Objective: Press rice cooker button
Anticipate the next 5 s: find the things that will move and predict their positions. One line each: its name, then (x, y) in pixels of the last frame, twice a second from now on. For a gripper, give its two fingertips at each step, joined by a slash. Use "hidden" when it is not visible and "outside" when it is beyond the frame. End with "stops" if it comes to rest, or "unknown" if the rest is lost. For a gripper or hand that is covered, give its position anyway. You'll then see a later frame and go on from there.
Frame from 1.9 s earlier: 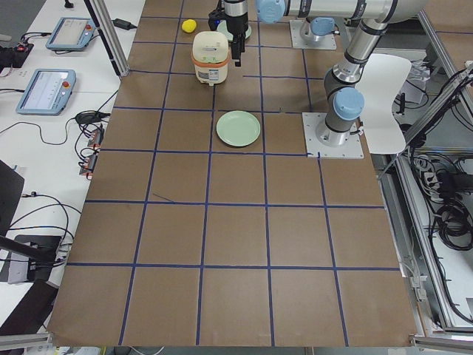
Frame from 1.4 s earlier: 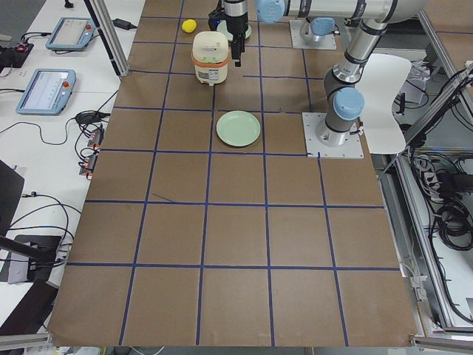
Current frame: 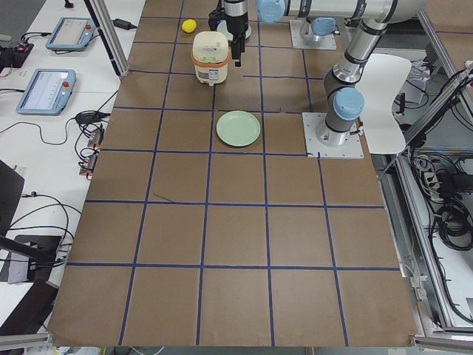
left gripper: outside outside outside outside outside outside (218, 13)/(219, 12) (217, 16)/(218, 14) (215, 20)/(216, 18) (214, 24)/(214, 23) (212, 31)/(213, 29)

